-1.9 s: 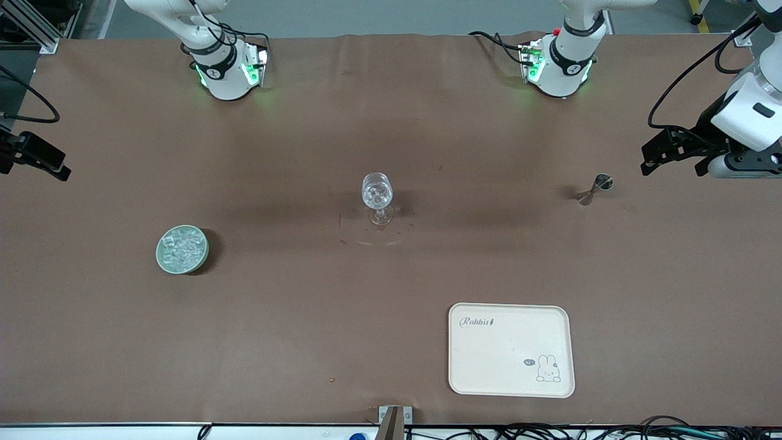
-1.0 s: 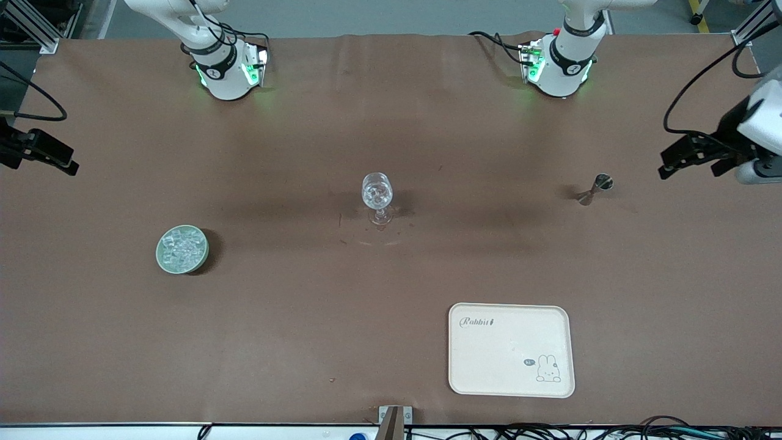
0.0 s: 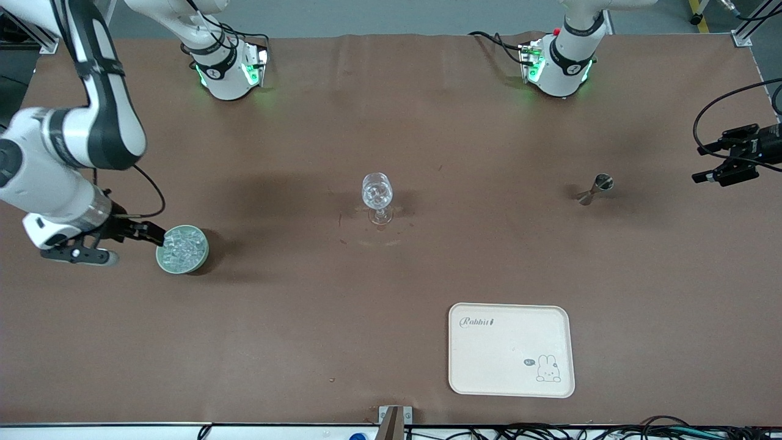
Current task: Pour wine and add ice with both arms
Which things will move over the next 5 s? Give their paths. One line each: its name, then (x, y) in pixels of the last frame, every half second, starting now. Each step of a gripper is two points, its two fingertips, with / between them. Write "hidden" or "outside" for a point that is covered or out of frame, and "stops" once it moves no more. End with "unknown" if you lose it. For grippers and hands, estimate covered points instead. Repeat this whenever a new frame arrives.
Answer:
robot's left gripper: (693, 179)/(697, 154) (668, 195)/(663, 166) (639, 204)/(633, 175) (611, 201)/(602, 174) (602, 199)/(593, 174) (602, 201)/(591, 176) (597, 200)/(587, 176) (595, 201)/(587, 181) (593, 200)/(586, 186) stops
robot's right gripper: (125, 239)/(161, 243) (153, 251)/(183, 254) (167, 246)/(190, 248) (175, 244)/(195, 245) (179, 244)/(197, 245) (185, 245)/(190, 246) (186, 244)/(190, 244) (181, 244)/(188, 244) (167, 255)/(185, 256) (174, 259)/(192, 260) (175, 256)/(193, 257)

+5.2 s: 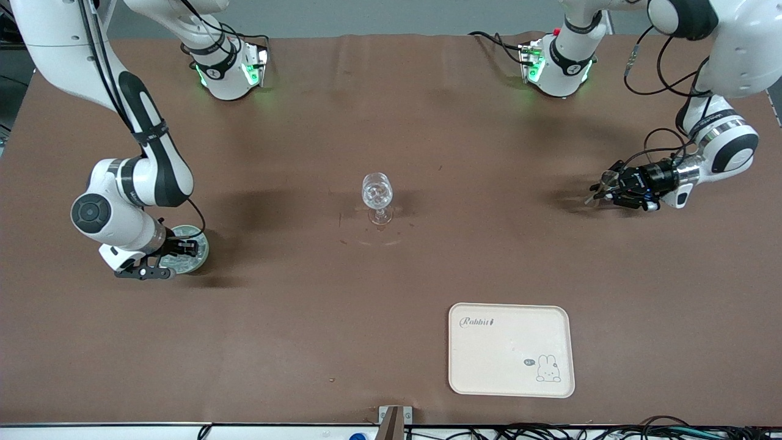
metal jigger: (600, 189) (585, 182) (532, 175) (464, 170) (416, 174) (394, 186) (391, 191) (390, 189) (390, 185) (389, 183) (401, 190)
clear ice cube: (191, 248) (191, 248) (191, 248) (186, 248) (163, 248) (115, 237) (73, 205) (60, 184) (74, 184) (96, 182) (137, 175)
robot's left gripper: (594, 196)/(591, 189) (591, 188)/(589, 179) (521, 184)/(522, 175) (452, 178)/(453, 169) (411, 185)/(412, 177) (392, 198)/(393, 190) (392, 201)/(394, 193) (394, 199)/(397, 192) (394, 197)/(397, 191) (387, 195)/(390, 188) (398, 197)/(401, 189)
robot's right gripper: (175, 253)/(193, 253) (176, 250)/(194, 250) (181, 250)/(192, 251) (180, 247)/(189, 247) (162, 246)/(172, 247) (110, 237)/(121, 238) (64, 191)/(78, 192) (58, 178)/(73, 180) (67, 179)/(81, 180) (72, 178)/(86, 179) (132, 171)/(145, 173)

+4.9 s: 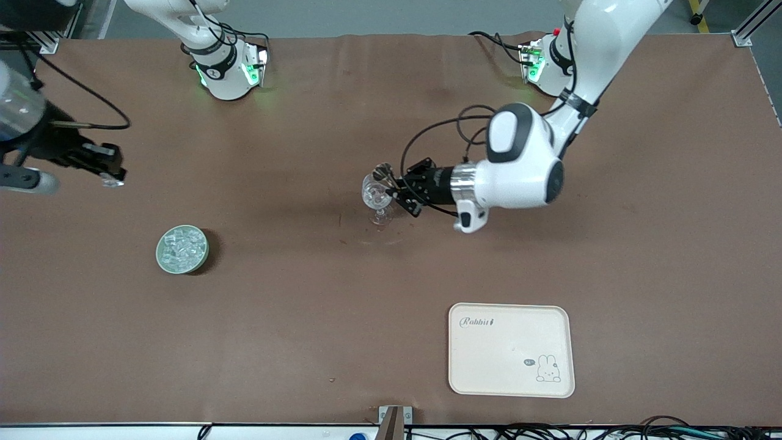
metal jigger: (387, 181) (444, 230) (506, 300) (527, 329) (534, 332) (539, 330) (545, 330) stops
clear ice cube: (112, 181) (214, 167) (316, 175) (367, 184) (382, 191) stops
robot's left gripper: (387, 191)/(390, 184) (445, 242)/(445, 233) (499, 309)/(496, 300) (517, 342)/(513, 333) (528, 343)/(524, 335) (534, 341)/(530, 333) (549, 338)/(536, 315) (594, 315)/(580, 281) (647, 330)/(635, 296) (700, 304)/(700, 281) (703, 263)/(743, 256)
robot's right gripper: (108, 174)/(121, 176) (216, 152)/(228, 155) (318, 166)/(328, 170) (363, 177)/(372, 181) (368, 177)/(378, 181) (367, 178)/(377, 182) (367, 179)/(376, 182) (364, 176)/(380, 183) (356, 173)/(386, 186) (286, 168)/(326, 183) (105, 181)/(153, 194)

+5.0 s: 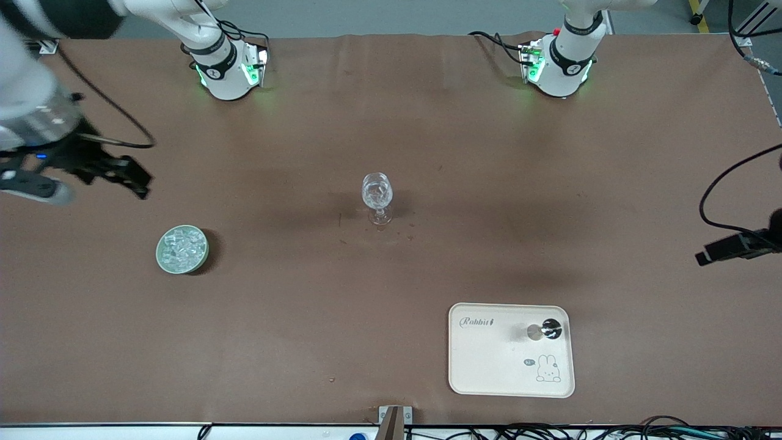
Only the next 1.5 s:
robot's left gripper: (701, 262)/(743, 255) (668, 215)/(718, 217) (652, 174)/(703, 178) (644, 176)/(695, 179)
robot's right gripper: (100, 181)/(149, 194) outside/(47, 184) outside/(53, 183) (11, 177)/(64, 182)

